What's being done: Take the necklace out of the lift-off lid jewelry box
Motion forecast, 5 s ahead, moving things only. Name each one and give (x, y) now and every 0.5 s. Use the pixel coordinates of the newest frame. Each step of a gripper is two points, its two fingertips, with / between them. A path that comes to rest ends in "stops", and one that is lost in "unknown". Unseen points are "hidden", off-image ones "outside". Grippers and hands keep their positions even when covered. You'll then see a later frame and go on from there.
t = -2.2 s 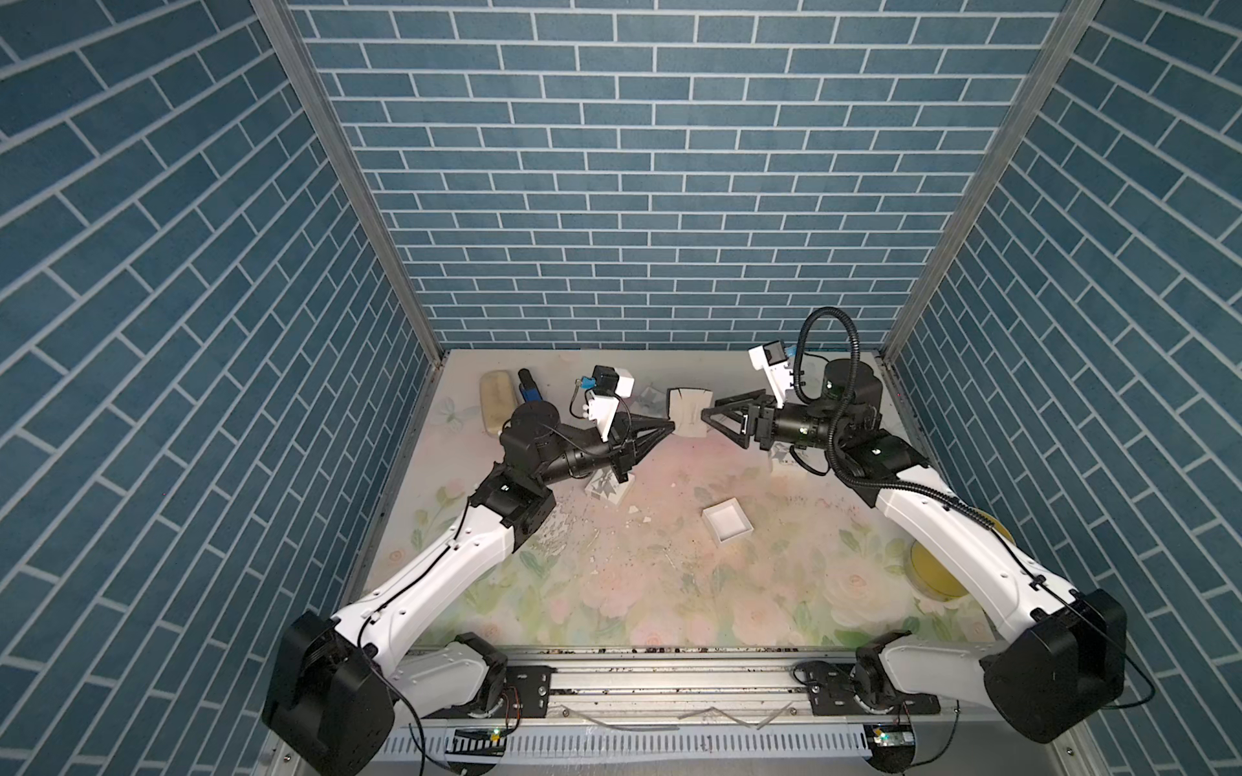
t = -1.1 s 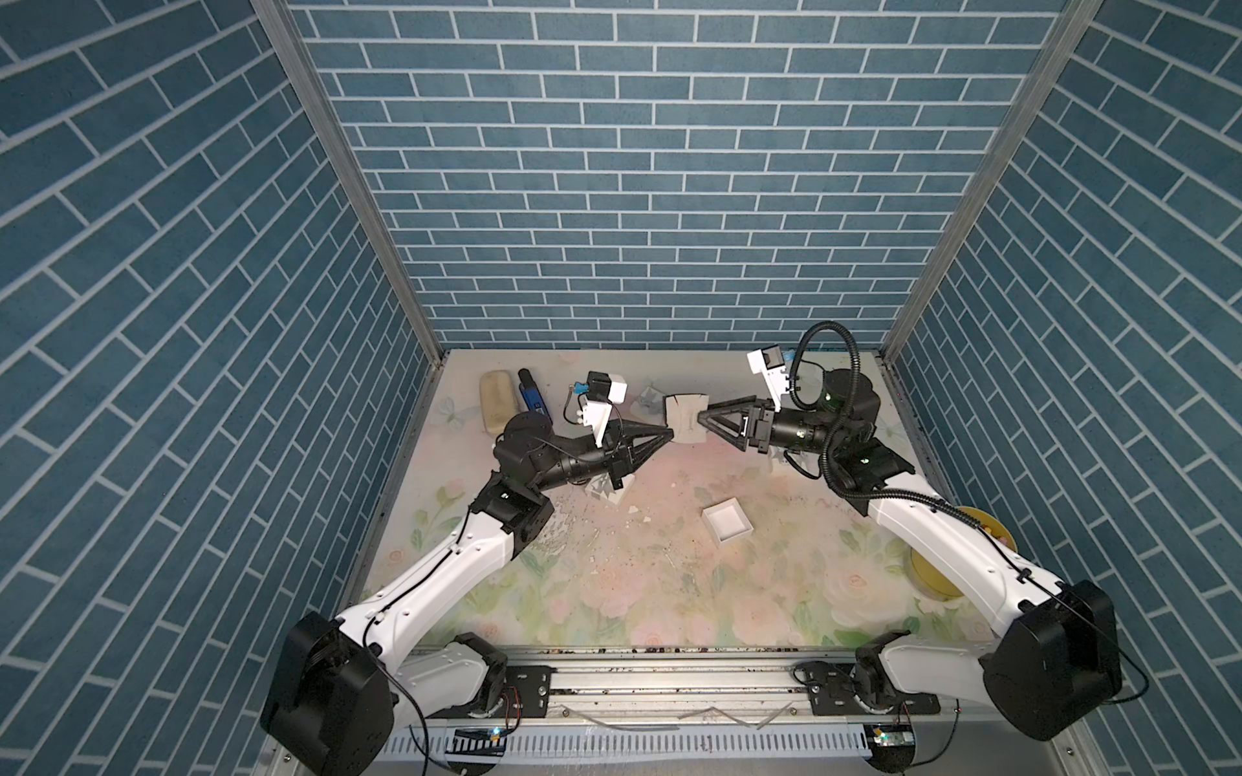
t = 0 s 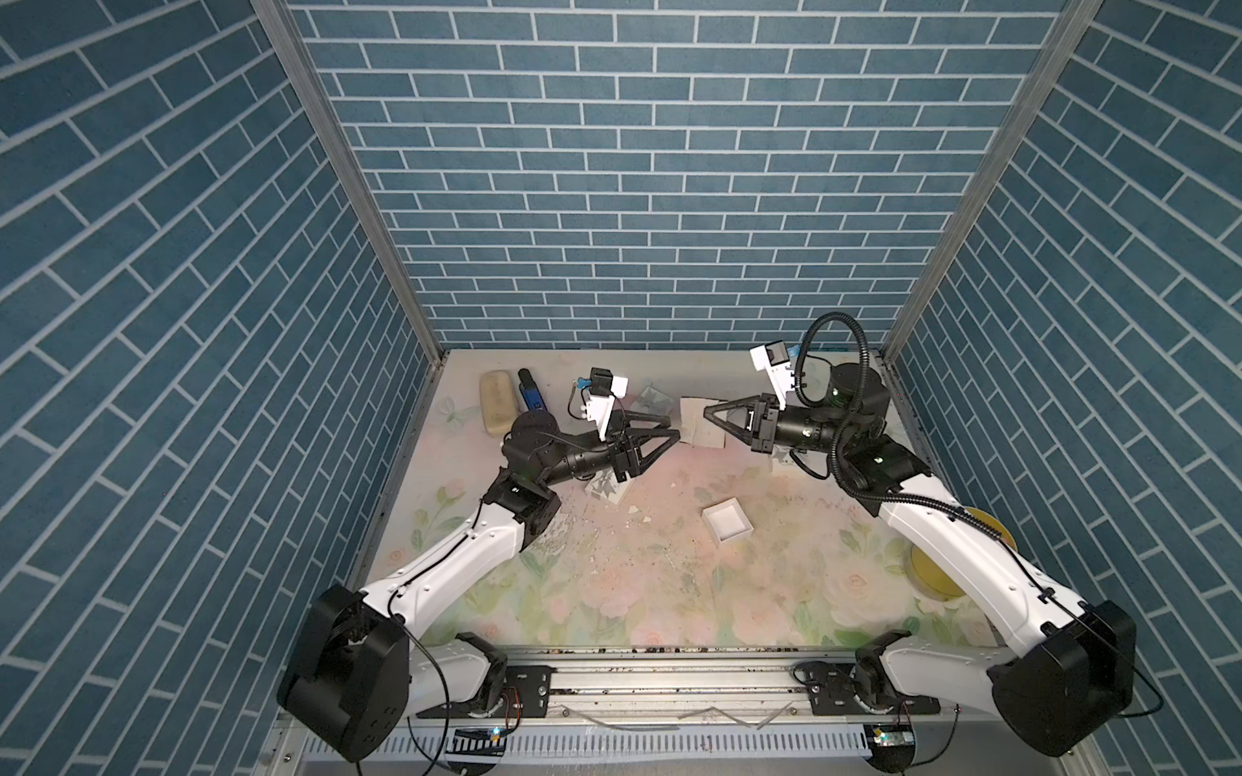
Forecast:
square foam insert pad: (702, 423) (713, 463) (723, 502) (728, 519) stops
robot's left gripper: (669, 421)/(678, 434) (658, 465)/(671, 468) (681, 532)/(688, 533) (695, 533)/(700, 534) stops
robot's right gripper: (707, 410)/(707, 410) (726, 470)/(726, 470) (728, 504)/(728, 504) (728, 508)/(729, 508) (725, 510)/(726, 510) (727, 499)/(727, 499) (727, 508)/(727, 508) (721, 509)/(722, 509) (716, 508)/(729, 509) (729, 502)/(747, 503) (734, 511)/(735, 511)

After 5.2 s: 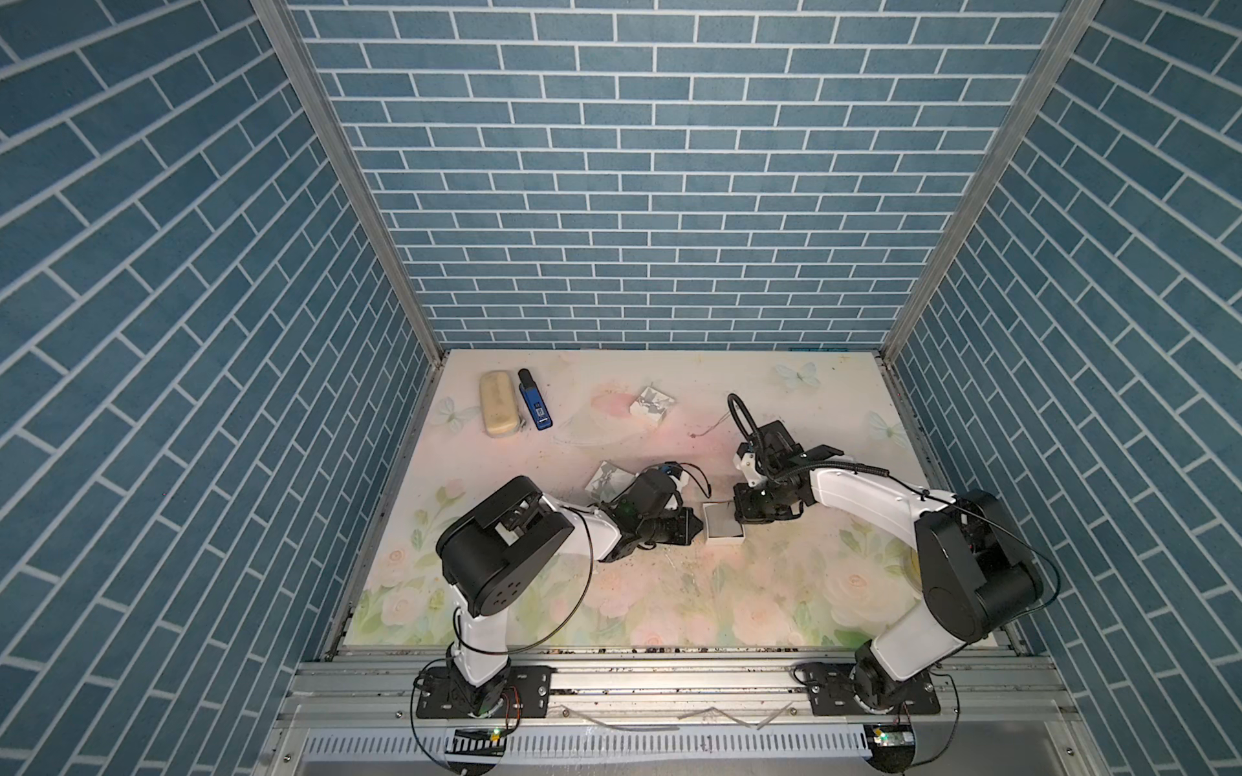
white box lid with bow: hidden hidden hidden (786, 460) hidden hidden (786, 460) (785, 464) (780, 470) (768, 486) (751, 506)
robot's left gripper: (698, 526)/(702, 527) (695, 525)/(700, 525) (695, 525)/(700, 526) (695, 525)/(701, 525) (690, 498)/(711, 503) (714, 452)/(743, 466) (720, 456)/(747, 471) (719, 457)/(745, 471) (705, 472)/(730, 485) (689, 492)/(713, 502) (684, 513)/(704, 519)
robot's right gripper: (737, 518)/(737, 518) (737, 510)/(747, 510) (725, 515)/(735, 513) (723, 514)/(734, 512) (749, 469)/(776, 468) (765, 445)/(806, 451) (767, 446)/(805, 451) (767, 452)/(798, 456) (768, 459)/(797, 464) (748, 473)/(776, 475) (733, 494)/(761, 496)

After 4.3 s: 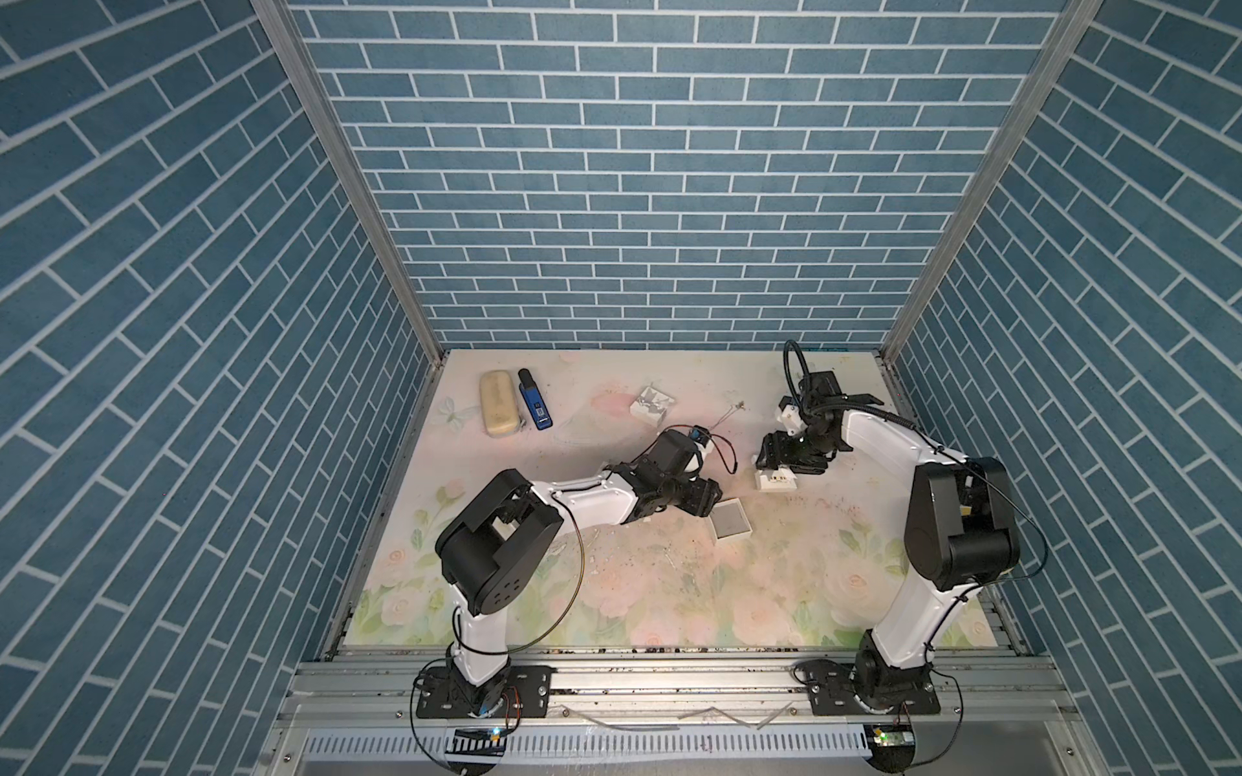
white box lid with bow: (774, 477) (758, 498) (747, 509) (742, 513) stops
robot's left gripper: (695, 483)/(720, 495) (682, 505)/(705, 513) (691, 514)/(709, 518) (695, 516)/(711, 519) (695, 517)/(711, 520) (698, 520)/(713, 522) (698, 520)/(713, 523) (696, 520)/(710, 523) (689, 519)/(706, 524) stops
robot's right gripper: (758, 466)/(786, 470) (736, 492)/(764, 493) (729, 497)/(757, 499) (723, 501)/(749, 503) (723, 508)/(750, 510) (719, 507)/(746, 509) (717, 510)/(745, 512) (711, 504)/(741, 508) (714, 502)/(749, 504) (719, 496)/(755, 498) (723, 509)/(763, 511)

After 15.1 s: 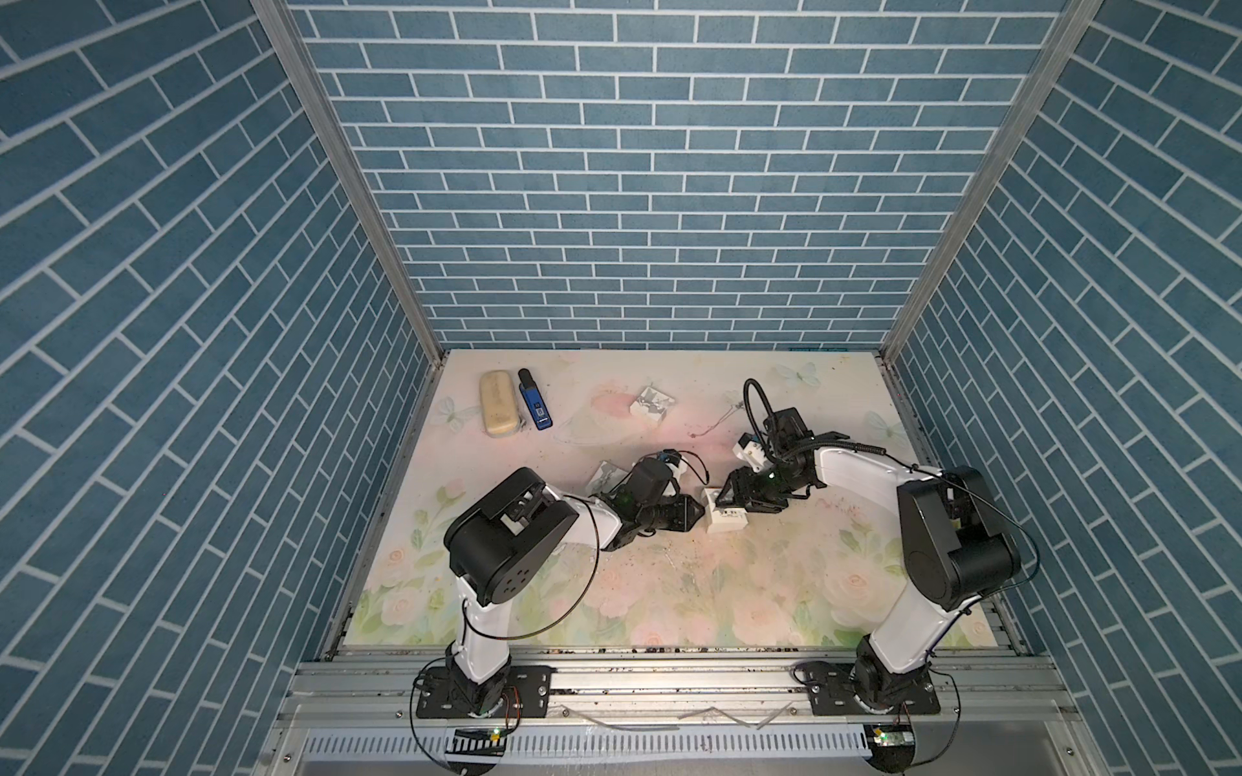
white jewelry box base: (726, 510) (728, 508) (728, 510) (758, 499) (801, 471) stops
white box lid with bow: (726, 510) (728, 508) (728, 508) (758, 497) (801, 469) stops
white gift box with bow: (609, 483) (609, 483) (609, 483) (609, 483) hidden hidden (609, 483) (644, 475) (691, 485) (693, 489) (693, 497)
robot's left gripper: (696, 511)/(705, 512) (699, 510)/(708, 511) (685, 512)/(701, 513) (718, 504)/(726, 504) (778, 469)/(787, 470) (710, 456)/(731, 461) (580, 448)/(610, 449) (621, 476)/(635, 476) (664, 476)/(681, 481) (665, 514)/(681, 518) (665, 509)/(681, 511)
robot's right gripper: (716, 505)/(738, 509) (719, 508)/(741, 511) (723, 508)/(749, 510) (737, 501)/(762, 504) (792, 460)/(820, 469) (792, 460)/(822, 469) (688, 480)/(715, 479) (676, 460)/(701, 460) (710, 458)/(734, 460) (691, 458)/(702, 458) (705, 493)/(716, 493)

